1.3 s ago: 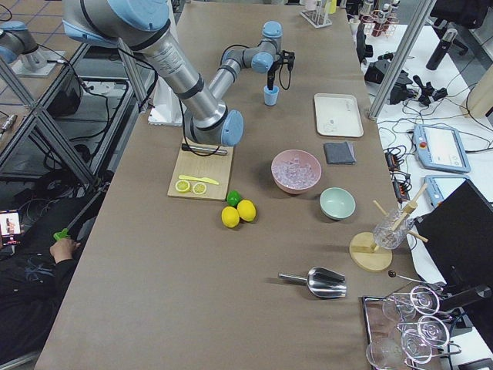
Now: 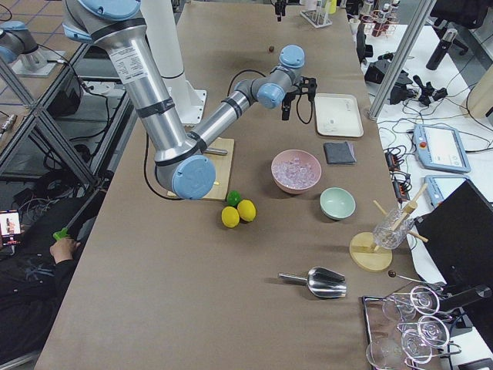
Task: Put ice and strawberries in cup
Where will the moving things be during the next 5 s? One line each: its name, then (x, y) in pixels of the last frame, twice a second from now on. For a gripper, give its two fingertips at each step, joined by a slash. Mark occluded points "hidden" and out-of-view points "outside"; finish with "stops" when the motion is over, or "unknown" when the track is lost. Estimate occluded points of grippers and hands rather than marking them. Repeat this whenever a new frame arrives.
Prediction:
small red strawberry: (271, 49) (271, 49) (271, 49) (271, 49) (271, 49) (274, 49) (280, 48) (284, 47) hidden hidden hidden
left gripper: (279, 22)/(279, 18) (275, 35)/(275, 32) (272, 46)/(272, 43) (271, 51)/(271, 47) (272, 51)/(272, 48) (275, 50)/(275, 47) (280, 49)/(280, 46) (283, 52)/(283, 49) (277, 67)/(277, 64) (277, 72)/(277, 69) (279, 69)/(279, 66)

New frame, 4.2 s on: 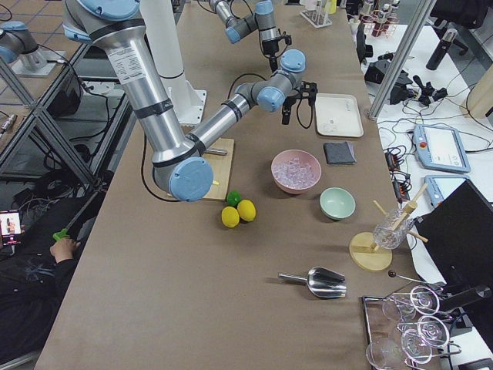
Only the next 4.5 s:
right gripper: (285, 125)/(286, 123) (286, 125)/(287, 122) (287, 124)/(288, 122) (286, 147)/(287, 144) (282, 195)/(283, 192) (278, 244)/(278, 240) (273, 276)/(274, 271) (268, 281)/(269, 276) stops
left gripper: (275, 74)/(275, 71) (278, 71)/(278, 68) (280, 68)/(280, 64) (282, 66)/(282, 62) outside outside outside outside outside outside

